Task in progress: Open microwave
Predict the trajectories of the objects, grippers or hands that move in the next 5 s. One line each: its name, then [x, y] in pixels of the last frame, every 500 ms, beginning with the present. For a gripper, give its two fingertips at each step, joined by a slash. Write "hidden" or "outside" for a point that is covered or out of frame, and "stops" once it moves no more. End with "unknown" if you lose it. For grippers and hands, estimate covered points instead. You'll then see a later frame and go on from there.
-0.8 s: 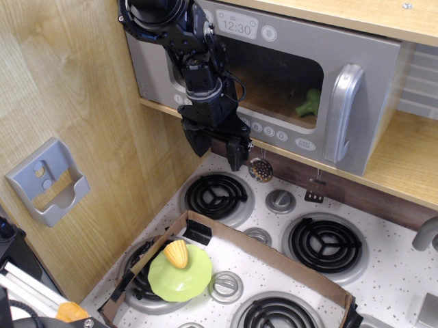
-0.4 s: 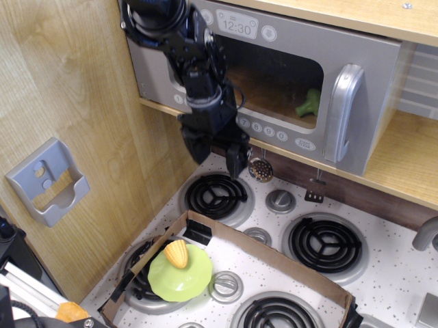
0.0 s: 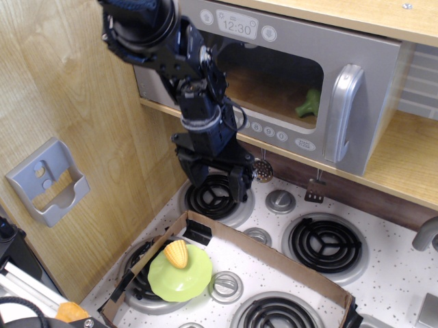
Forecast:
gray microwave door: [256, 79] [256, 79] [256, 79] [256, 79] [256, 79] [256, 79] [256, 79] [252, 87] [248, 93] stops
black robot gripper: [197, 187]/[238, 202] [240, 181]/[289, 199] [282, 175]/[340, 197] [296, 157]/[355, 181] [293, 137]/[350, 160] [294, 124]/[350, 146] [302, 120]/[346, 137] [300, 140]/[335, 152] [280, 179]/[327, 190] [273, 245]/[345, 256] [328, 258]/[407, 277]

